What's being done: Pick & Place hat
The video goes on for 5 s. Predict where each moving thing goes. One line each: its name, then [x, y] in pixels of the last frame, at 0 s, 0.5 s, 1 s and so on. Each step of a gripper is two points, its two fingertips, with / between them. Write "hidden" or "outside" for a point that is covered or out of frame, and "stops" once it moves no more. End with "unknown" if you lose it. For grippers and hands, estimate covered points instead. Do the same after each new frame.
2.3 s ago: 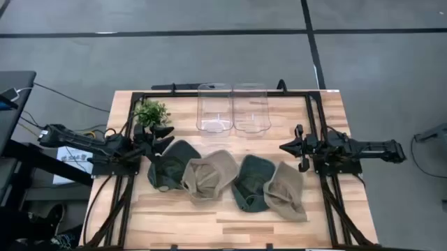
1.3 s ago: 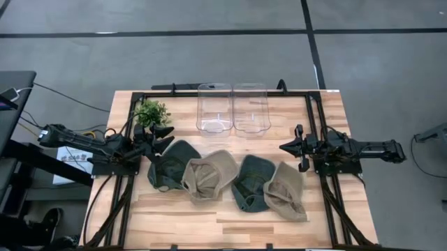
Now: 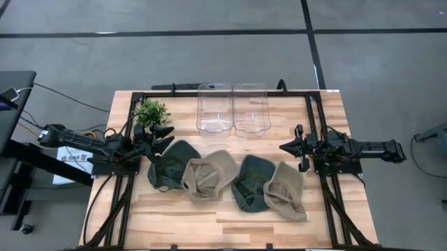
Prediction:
robot's left gripper: [175, 128]/[175, 137] [175, 128]/[175, 137] [175, 128]/[175, 137] [175, 128]/[175, 137] [188, 152]/[186, 163] [190, 160]/[188, 171] [190, 157]/[186, 169] [191, 159]/[184, 172] [194, 147]/[188, 160] [194, 143]/[189, 156] [193, 142]/[189, 157]
robot's right gripper: [279, 147]/[279, 147] [279, 147]/[279, 147] [279, 147]/[279, 147] [279, 146]/[279, 146] [284, 142]/[284, 142] [289, 138]/[289, 138] [280, 136]/[280, 136] [267, 143]/[267, 142] [277, 151]/[276, 146] [276, 160]/[275, 155] [279, 167]/[278, 162]

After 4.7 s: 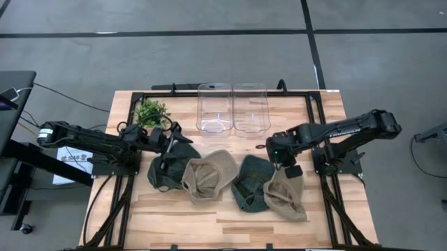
tan baseball cap: [285, 192] [285, 192] [281, 195] [277, 199] [266, 191] [259, 172] [262, 111] [262, 100] [259, 116] [256, 123] [254, 123]
robot's left gripper: [193, 143]/[189, 156] [193, 142]/[189, 156] [193, 142]/[189, 156] [192, 141]/[188, 156] [192, 141]/[188, 156] [191, 140]/[187, 155] [190, 140]/[187, 155] [190, 140]/[187, 155] [193, 141]/[190, 156] [218, 128]/[221, 143] [225, 104]/[231, 121]
robot's right gripper: [280, 164]/[279, 159] [281, 166]/[279, 162] [278, 168]/[276, 164] [284, 171]/[284, 171] [288, 171]/[288, 171] [283, 145]/[283, 145] [284, 106]/[284, 106] [277, 114]/[277, 114] [274, 128]/[274, 128] [273, 133]/[273, 133] [272, 132]/[272, 132]

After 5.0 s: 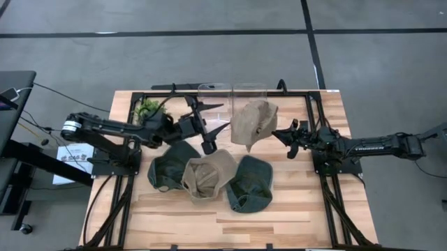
robot's left gripper: [225, 104]/[231, 121] [251, 103]/[257, 119] [262, 97]/[268, 113] [263, 89]/[269, 105] [253, 69]/[262, 82] [245, 57]/[255, 70] [260, 92]/[265, 109] [263, 101]/[265, 117] [265, 96]/[269, 112] [259, 81]/[265, 96] [254, 71]/[262, 85]
robot's right gripper: [272, 132]/[272, 132] [273, 130]/[273, 130] [273, 130]/[273, 130] [273, 132]/[273, 131] [274, 138]/[274, 138] [274, 139]/[274, 139] [273, 134]/[273, 134] [273, 134]/[273, 134] [274, 134]/[274, 134] [276, 140]/[276, 140] [275, 141]/[275, 141]

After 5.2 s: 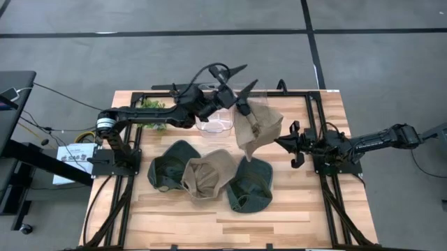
tan baseball cap: [258, 128] [258, 124] [259, 120] [258, 121] [257, 123] [257, 122] [257, 121] [257, 120] [259, 122] [267, 114] [258, 108]
robot's left gripper: [247, 64]/[256, 78] [236, 66]/[246, 82] [262, 100]/[267, 117] [265, 95]/[270, 110] [257, 79]/[262, 90] [252, 72]/[260, 82] [252, 74]/[262, 85] [236, 77]/[245, 91] [212, 113]/[217, 126] [220, 126]/[223, 138] [226, 132]/[228, 144]
robot's right gripper: [275, 140]/[275, 139] [274, 135]/[275, 135] [275, 131]/[275, 131] [275, 132]/[275, 132] [276, 135]/[276, 135] [275, 135]/[275, 135] [275, 133]/[275, 133] [276, 131]/[276, 131] [276, 134]/[276, 134] [280, 128]/[280, 128] [277, 121]/[277, 121]

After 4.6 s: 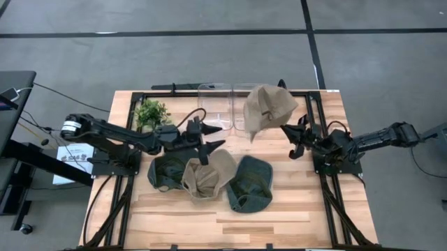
tan baseball cap: [268, 109] [256, 108] [245, 108] [236, 111] [229, 113] [228, 112] [228, 112] [230, 120] [232, 128] stops
robot's left gripper: [223, 129]/[226, 141] [226, 132]/[228, 144] [224, 129]/[228, 141] [224, 127]/[227, 138] [223, 126]/[226, 133] [224, 127]/[224, 128] [220, 122]/[220, 123] [220, 126]/[220, 127] [223, 136]/[223, 137] stops
robot's right gripper: [281, 125]/[281, 125] [276, 121]/[276, 121] [266, 125]/[266, 125] [258, 124]/[258, 124] [254, 129]/[254, 129] [252, 132]/[253, 130] [252, 138]/[256, 130] [266, 121]/[272, 112] [250, 111]/[253, 102] [234, 111]/[235, 102] [235, 119]/[236, 108]

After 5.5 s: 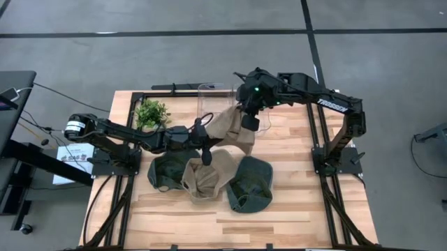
tan baseball cap: [233, 129] [234, 128] [242, 122] [245, 110] [248, 107] [251, 106] [251, 95] [251, 90] stops
robot's right gripper: [237, 107]/[238, 106] [238, 110]/[238, 109] [240, 112]/[240, 111] [247, 97]/[247, 96] [251, 85]/[251, 84] [249, 93]/[248, 92] [250, 80]/[250, 80] [249, 74]/[249, 74] [246, 72]/[246, 71] [246, 73]/[246, 68] [247, 74]/[248, 66]

